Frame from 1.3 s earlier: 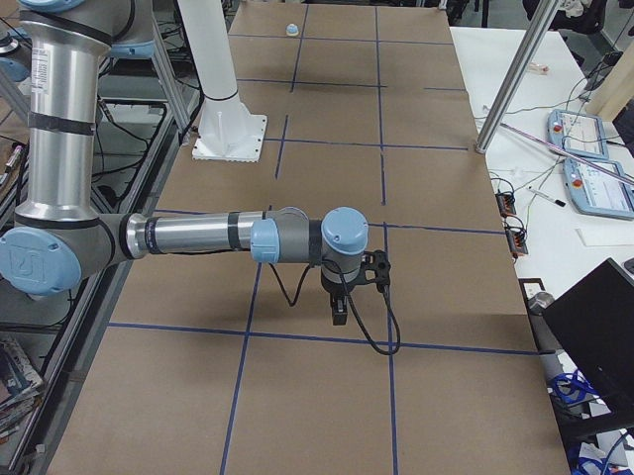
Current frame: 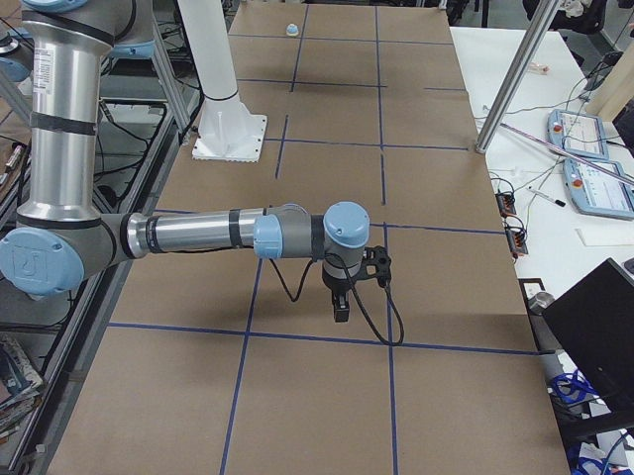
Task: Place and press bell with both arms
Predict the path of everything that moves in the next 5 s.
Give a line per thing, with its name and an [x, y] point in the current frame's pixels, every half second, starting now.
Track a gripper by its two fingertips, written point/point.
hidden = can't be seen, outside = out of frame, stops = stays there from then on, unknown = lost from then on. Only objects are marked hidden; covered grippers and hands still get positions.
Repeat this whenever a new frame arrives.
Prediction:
robot's left gripper: outside outside outside outside/[334, 1] [323, 13]/[321, 21] [306, 23]/[302, 32] [301, 27]/[294, 35] [295, 27]/[289, 34] [294, 27]/[287, 35] [293, 29]/[287, 35] [296, 34]/[291, 38]
robot's right gripper: [334, 284]/[338, 317] [333, 283]/[337, 316] [333, 282]/[337, 315] [333, 275]/[339, 307] [332, 274]/[339, 306] [331, 273]/[338, 305] [331, 272]/[338, 303] stops

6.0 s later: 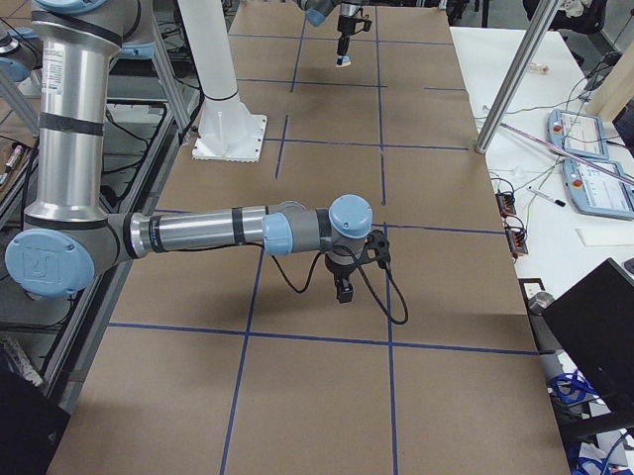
small blue and white bell: [343, 61] [347, 91] [351, 120] [355, 137] [358, 138] [360, 140] hidden hidden hidden hidden [361, 141]
robot's left gripper: [343, 67]/[341, 69] [352, 96]/[351, 103] [353, 128]/[352, 138] [352, 135]/[351, 145] [354, 135]/[353, 145] [362, 131]/[362, 144] [378, 104]/[378, 115] [375, 62]/[374, 71] [373, 38]/[368, 48] [369, 31]/[364, 41] [367, 29]/[362, 40]
robot's right gripper: [334, 265]/[341, 296] [335, 267]/[344, 298] [335, 267]/[344, 298] [335, 268]/[344, 299] [337, 266]/[345, 297] [338, 264]/[347, 295] [365, 235]/[372, 265] [387, 177]/[389, 201] [372, 132]/[367, 149] [366, 130]/[365, 132] [361, 134]/[361, 134]

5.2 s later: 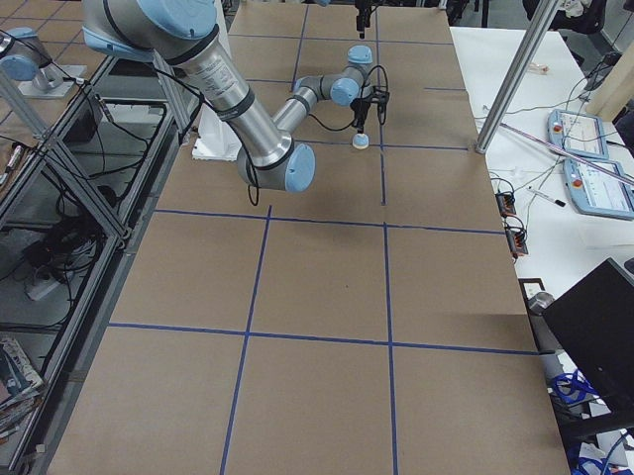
robot's left gripper: [367, 29]/[362, 39] [366, 28]/[360, 38] [365, 28]/[360, 38] [365, 28]/[360, 38] [364, 28]/[358, 38] [360, 21]/[354, 31] [356, 1]/[349, 9] outside outside outside outside
robot's right gripper: [360, 135]/[360, 135] [362, 134]/[362, 134] [361, 136]/[361, 136] [361, 133]/[361, 133] [372, 139]/[372, 139] [389, 180]/[387, 189] [391, 230]/[394, 260] [371, 276]/[379, 309] [353, 295]/[359, 331] [341, 305]/[346, 341] [325, 300]/[329, 336]

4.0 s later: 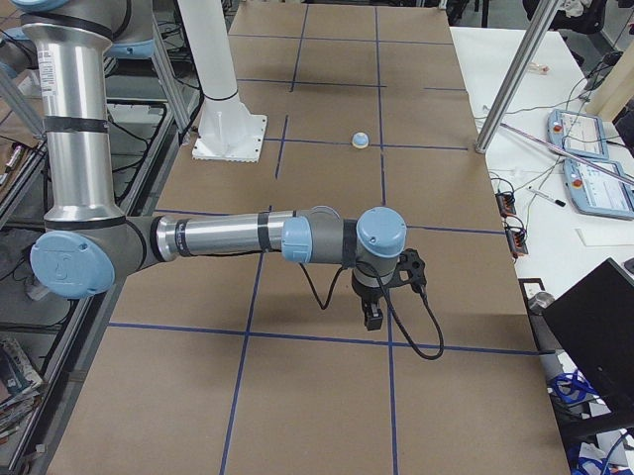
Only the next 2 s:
robot's right gripper: [351, 297]/[358, 333] [340, 305]/[344, 341] [324, 300]/[329, 336] stops

